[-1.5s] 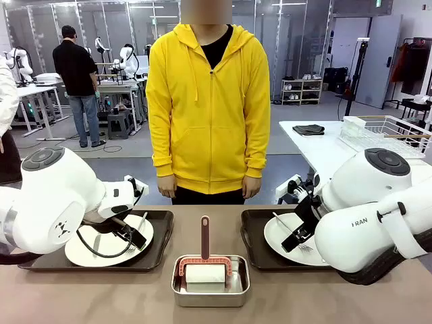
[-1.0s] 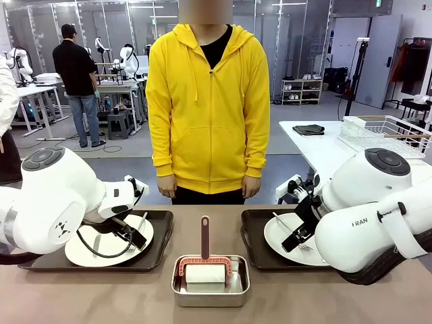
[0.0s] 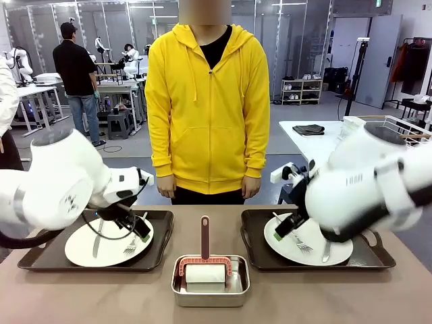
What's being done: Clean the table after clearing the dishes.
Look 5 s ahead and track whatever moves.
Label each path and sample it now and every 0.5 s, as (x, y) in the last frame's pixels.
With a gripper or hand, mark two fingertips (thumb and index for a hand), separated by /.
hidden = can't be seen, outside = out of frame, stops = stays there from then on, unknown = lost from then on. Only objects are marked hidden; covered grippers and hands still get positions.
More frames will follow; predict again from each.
dark brown tray: (316, 240) (316, 240) (316, 240) (316, 240) (316, 240) (316, 240) (316, 240) (316, 240) (316, 240) (316, 240) (306, 217)
white plate: (308, 239) (308, 239) (308, 239) (308, 239) (308, 239) (308, 239) (308, 239) (308, 239) (308, 239) (308, 239) (302, 215)
silver fork: (294, 234) (294, 234) (294, 234) (294, 234) (294, 234) (294, 234) (294, 234) (294, 234) (294, 234) (294, 234) (286, 211)
silver knife: (328, 240) (328, 240) (328, 240) (328, 240) (328, 240) (328, 240) (328, 240) (328, 240) (328, 240) (328, 240) (321, 213)
hand on the left: (175, 190)/(173, 198) (174, 190)/(173, 198) (173, 190)/(172, 198) (173, 190)/(171, 198) (173, 190)/(171, 198) (171, 192)/(170, 199) (182, 193)/(183, 200) (203, 195)/(205, 200) (242, 209)/(239, 219) (246, 215)/(240, 224) (238, 202)/(234, 210)
hand on the right: (243, 192)/(244, 198) (242, 192)/(244, 198) (242, 192)/(243, 198) (241, 192)/(242, 198) (240, 192)/(242, 198) (239, 191)/(240, 198) (252, 193)/(255, 199) (275, 196)/(280, 203) (352, 207)/(357, 216) (346, 215)/(358, 219) (329, 189)/(338, 192)
robot's left gripper: (145, 242)/(125, 228) (139, 207)/(128, 207) (91, 182)/(94, 199) (40, 179)/(49, 201) outside/(6, 205) outside stops
robot's right gripper: (300, 224)/(279, 239) (297, 208)/(287, 205) (323, 211)/(319, 191) (359, 209)/(358, 184) (416, 219)/(423, 190) outside stops

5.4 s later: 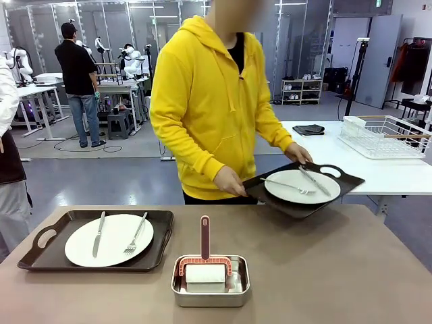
dark brown tray: (303, 188) (310, 167) (315, 151) (320, 148) (324, 146) (326, 146) stops
white plate: (302, 186) (308, 165) (313, 149) (319, 146) (323, 144) (325, 144) stops
silver fork: (289, 186) (300, 166) (309, 151) (315, 148) (319, 146) hidden hidden hidden (323, 146) hidden hidden
silver knife: (315, 182) (315, 161) (315, 145) (319, 142) (323, 140) hidden hidden hidden (326, 141) stops
hand on the left: (244, 190)/(245, 196) (274, 173)/(273, 178) (299, 159)/(297, 164) (311, 155)/(309, 160) (307, 158)/(306, 163) (281, 171)/(285, 174) (273, 174)/(279, 177) (287, 165)/(292, 167) (315, 142)/(313, 150) outside outside
hand on the right: (302, 163)/(312, 163) (293, 147)/(300, 148) (287, 136)/(292, 137) outside outside outside outside outside outside outside outside
robot's right gripper: outside outside outside (389, 198)/(389, 178) (321, 190)/(314, 190) (301, 211)/(298, 219) (303, 210)/(300, 218) (298, 206)/(297, 217) (264, 187)/(268, 200) (233, 194)/(235, 207) (215, 205)/(212, 218)

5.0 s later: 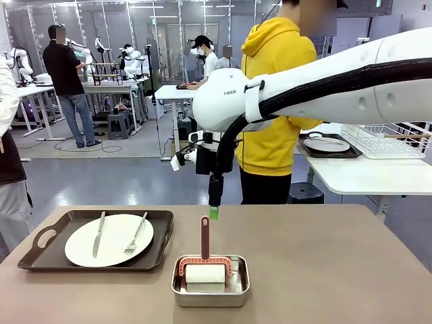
pink lint roller: (205, 259) (205, 259) (205, 259) (205, 259) (205, 260) (205, 260) (205, 260) (209, 251) (224, 220) (245, 212) (252, 213)
robot's right gripper: (215, 205)/(212, 218) (210, 212)/(207, 224) (208, 224)/(205, 233) (206, 230)/(202, 238) (206, 238)/(203, 245) (205, 243)/(204, 246) (205, 243)/(204, 244) (208, 234)/(207, 236) (225, 198)/(222, 200) (255, 195)/(251, 195) (269, 202)/(263, 200)

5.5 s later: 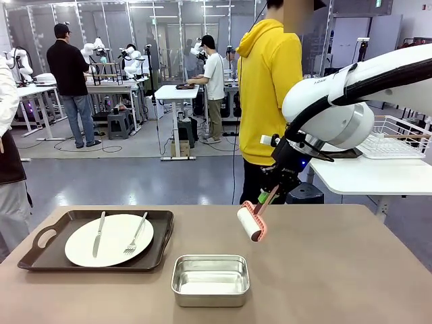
pink lint roller: (257, 216) (259, 218) (261, 219) (262, 225) (263, 230) (267, 232) (286, 232) (309, 232) (335, 232) (359, 232) (368, 232)
silver knife: hidden hidden (319, 93) (320, 97) (317, 92) (317, 98) (317, 97) (317, 93) (343, 94) (358, 115) (356, 122)
dark gray dishcloth: hidden hidden (320, 97) (318, 100) (317, 94) (317, 99) (317, 98) (317, 96) (310, 96) (301, 106) (300, 107)
hand on the left: outside outside (312, 97)/(315, 99) (315, 100)/(317, 103) (312, 97)/(315, 100) (309, 100)/(312, 102) (309, 100)/(312, 102) (310, 99)/(314, 101) (335, 99)/(338, 102) (361, 103)/(364, 106) (365, 103)/(369, 107)
hand on the right: outside outside (321, 91)/(329, 95) (320, 96)/(326, 99) (317, 90)/(324, 95) (317, 95)/(324, 101) (316, 95)/(323, 101) (315, 92)/(323, 97) (308, 92)/(315, 97) (300, 103)/(304, 107) (300, 105)/(302, 108)
robot's right gripper: (267, 202)/(261, 201) (268, 206)/(263, 204) (275, 210)/(270, 206) (276, 217)/(272, 213) (276, 223)/(272, 219) (280, 224)/(276, 220) (295, 225)/(291, 221) (320, 224)/(316, 220) (351, 223)/(347, 219) (377, 223)/(373, 219) (382, 222)/(377, 218)

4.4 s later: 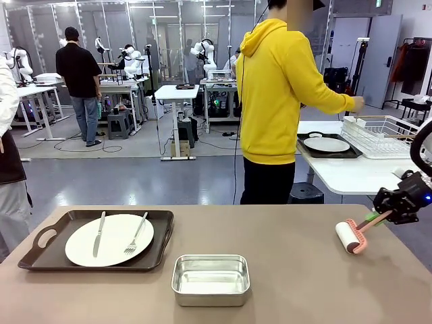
pink lint roller: (357, 232) (366, 232) (375, 224) (383, 214) (386, 217) (386, 217) (385, 217) (374, 212) (313, 193) (268, 216) (240, 225)
white plate: (327, 144) (327, 144) (327, 144) (327, 144) (327, 144) (324, 130) (322, 118) (325, 119) (322, 117) hidden hidden
dark gray dishcloth: (301, 105) (300, 107) (302, 109) (306, 110) (306, 112) (315, 110) (322, 109) (320, 111) (320, 111) hidden hidden
hand on the left: (360, 103)/(362, 106) (364, 103)/(368, 107) (342, 118)/(343, 123) (313, 138)/(311, 142) (321, 144)/(321, 151) (320, 128)/(321, 134) (323, 113)/(324, 120) (328, 116)/(331, 121) (322, 113)/(324, 117) outside outside
hand on the right: (300, 103)/(304, 107) (300, 104)/(303, 108) (302, 106)/(308, 111) (305, 108)/(315, 114) (304, 111)/(313, 117) (313, 109)/(319, 114) (319, 108)/(324, 112) (317, 109)/(323, 113) outside outside outside
robot's right gripper: (373, 223)/(368, 219) (383, 222)/(378, 218) (388, 211)/(383, 207) (398, 202)/(391, 199) (400, 204)/(394, 201) (400, 204)/(393, 201) (399, 204)/(393, 201) (384, 197)/(378, 195) (320, 175)/(315, 176) (261, 196)/(259, 200) (238, 204)/(237, 209)

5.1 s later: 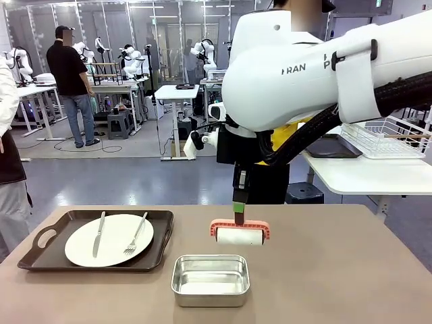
pink lint roller: (240, 223) (238, 230) (219, 240) (209, 248) (208, 251) (209, 256) stops
hand on the left: outside outside outside outside outside outside outside (268, 167)/(272, 171) (275, 164)/(280, 167) (273, 162)/(278, 165) (270, 160)/(274, 163)
robot's right gripper: (238, 204)/(238, 210) (240, 211)/(239, 217) (216, 222)/(215, 227) (205, 232)/(204, 236) (205, 235)/(204, 239) (206, 243)/(205, 247) (208, 243)/(208, 248) (215, 240)/(214, 249) (217, 228)/(216, 243) (217, 220)/(217, 239) (218, 219)/(217, 238)

